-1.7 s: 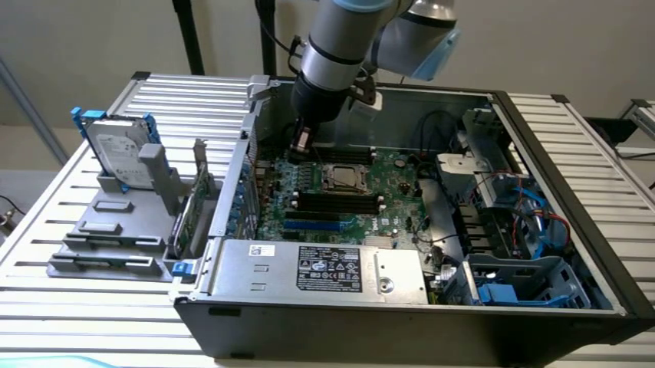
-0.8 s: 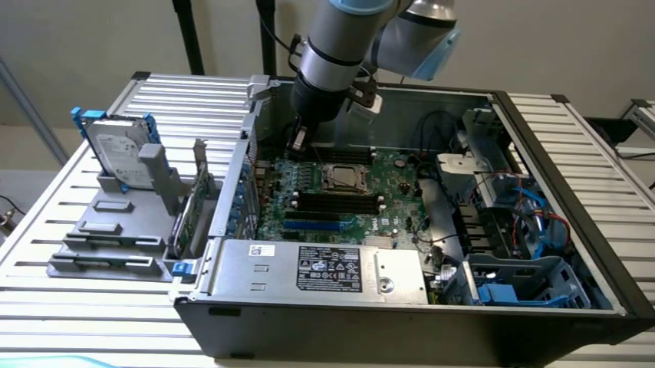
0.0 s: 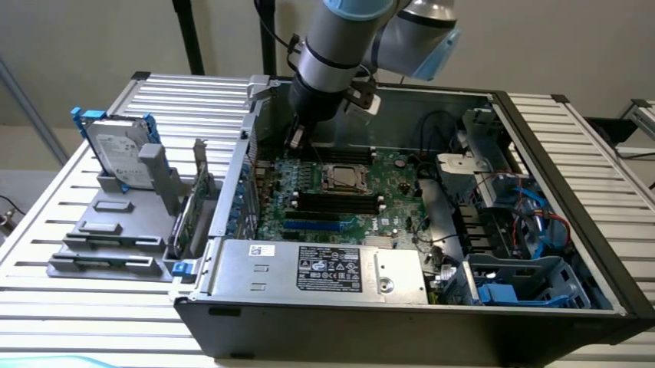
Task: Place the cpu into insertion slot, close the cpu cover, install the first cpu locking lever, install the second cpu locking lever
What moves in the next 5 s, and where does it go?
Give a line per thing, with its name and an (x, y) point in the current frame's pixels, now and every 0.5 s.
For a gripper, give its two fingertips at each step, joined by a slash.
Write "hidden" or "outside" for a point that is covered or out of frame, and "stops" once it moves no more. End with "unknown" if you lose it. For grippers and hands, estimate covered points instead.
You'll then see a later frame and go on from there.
gripper: (293, 155)/(293, 155) (294, 152)/(294, 152) (295, 151)/(296, 151) (297, 150)/(297, 150) (299, 148)/(299, 148) (300, 146)/(300, 146) (300, 142)/(301, 142) (301, 139)/(302, 139) (304, 139)/(304, 139) (307, 139)/(307, 139) (311, 139)/(312, 139)

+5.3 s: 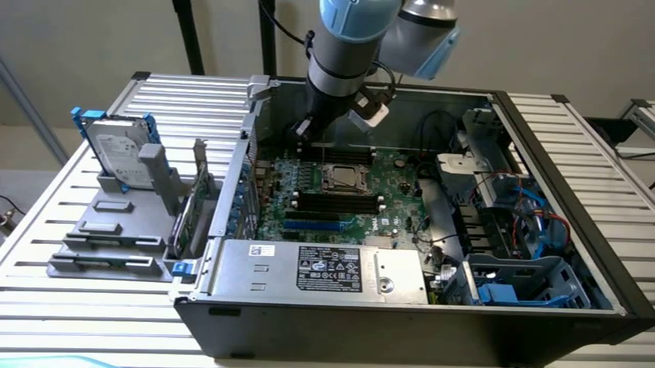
metal cpu locking lever: (324, 151) (330, 152) (334, 152) (335, 153) (336, 153) (336, 153) stops
gripper: (314, 139)/(315, 139) (320, 139)/(320, 139) (327, 139)/(327, 139) (328, 139)/(328, 139) (328, 140)/(328, 140) (328, 144)/(328, 143) (328, 146)/(329, 146) (328, 150)/(328, 150) (327, 153)/(327, 153) (326, 157)/(326, 156) (325, 158)/(325, 158)

